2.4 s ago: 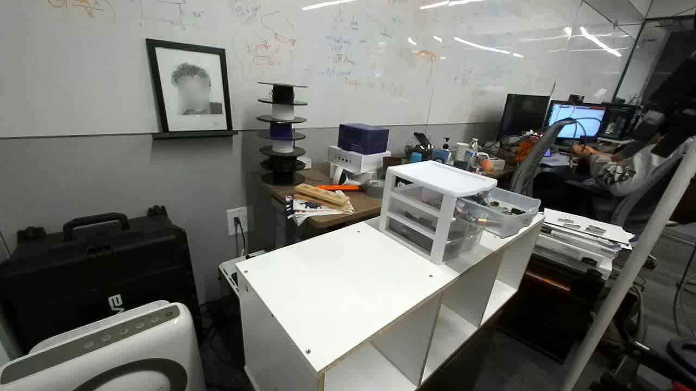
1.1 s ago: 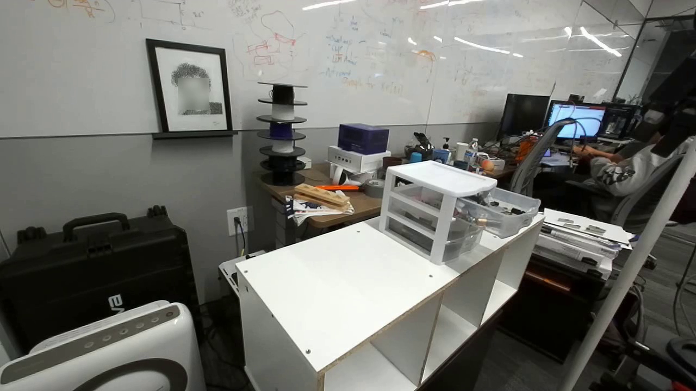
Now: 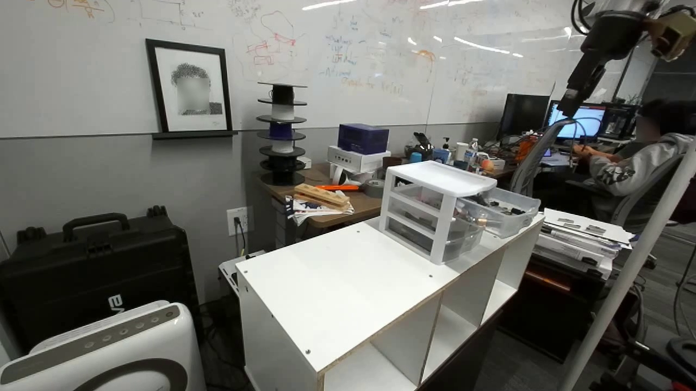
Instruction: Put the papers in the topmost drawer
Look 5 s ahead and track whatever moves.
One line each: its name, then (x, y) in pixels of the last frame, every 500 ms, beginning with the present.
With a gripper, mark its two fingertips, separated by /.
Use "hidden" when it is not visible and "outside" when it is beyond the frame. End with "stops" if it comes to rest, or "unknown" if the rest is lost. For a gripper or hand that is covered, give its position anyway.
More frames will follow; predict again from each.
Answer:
grey paper packet: hidden hidden hidden hidden hidden hidden hidden hidden hidden (496, 159) (519, 184)
gripper: (567, 117)/(563, 113) (529, 134)/(536, 135) (494, 150)/(500, 159) (467, 173)/(473, 183) (453, 189)/(460, 199) (447, 202)/(455, 211) (448, 206)/(453, 212) (460, 207)/(464, 212) (474, 181)/(479, 186) (497, 160)/(503, 164) (525, 183)/(538, 188)

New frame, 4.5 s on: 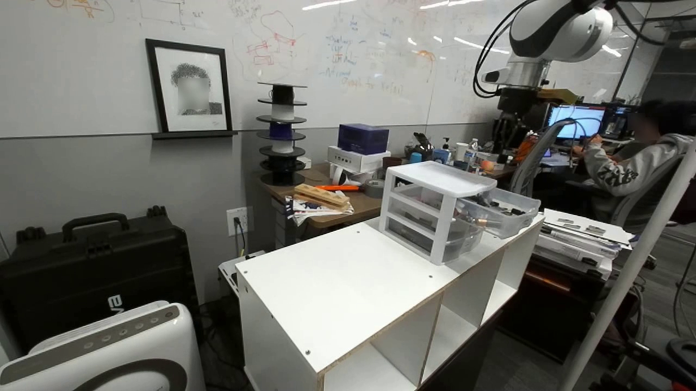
grey paper packet: (495, 157) (517, 182) (500, 204) (494, 201) stops
gripper: (495, 160)/(502, 164) (523, 180)/(536, 184) (501, 207)/(514, 215) (494, 200)/(507, 208) (506, 193)/(519, 202) (503, 187)/(532, 204) (510, 162)/(535, 177) (520, 138)/(525, 144) (523, 173)/(514, 174) (526, 192)/(505, 189) (523, 206)/(496, 200)

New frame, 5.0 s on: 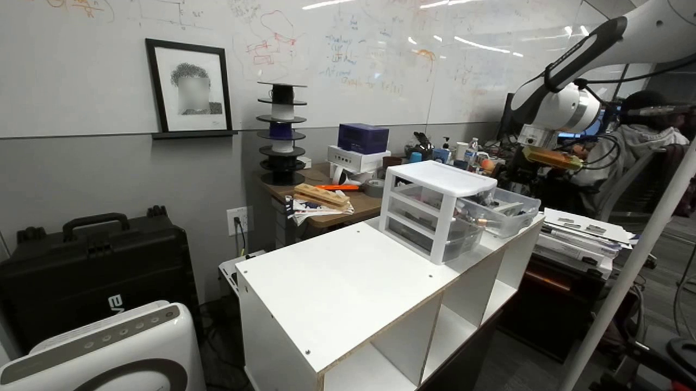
green and white paper packet: hidden hidden hidden hidden (514, 151) (512, 151) (509, 184) (516, 201) (511, 201) stops
gripper: (523, 206)/(496, 200) (518, 213)/(491, 205) (504, 214)/(495, 210) (499, 212)/(496, 210) (509, 169)/(505, 168) (517, 142)/(513, 141) (501, 183)/(498, 182) (519, 205)/(518, 206) (497, 189)/(496, 190) (502, 196)/(503, 197) (508, 196)/(516, 199)

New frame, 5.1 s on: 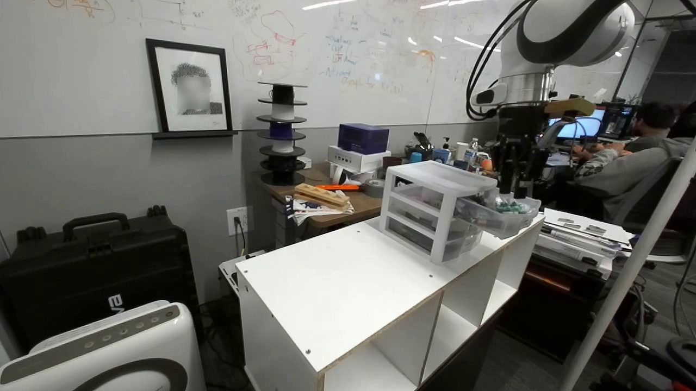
clear plastic drawer: (497, 210) (497, 210) (497, 210) (497, 210) (497, 210) (497, 210) (475, 201) (456, 194) (443, 190) stops
green and white paper packet: (508, 206) (508, 206) (508, 206) (508, 206) (508, 206) (508, 206) (491, 200) (478, 195) hidden hidden hidden
gripper: (506, 194)/(520, 199) (502, 176)/(529, 184) (536, 165)/(552, 172) (590, 192)/(602, 201) (584, 217)/(588, 232) (547, 239)/(545, 246) (518, 227)/(517, 228) (499, 217)/(498, 218) (484, 208)/(483, 209) (507, 202)/(503, 208) (562, 168)/(556, 176)

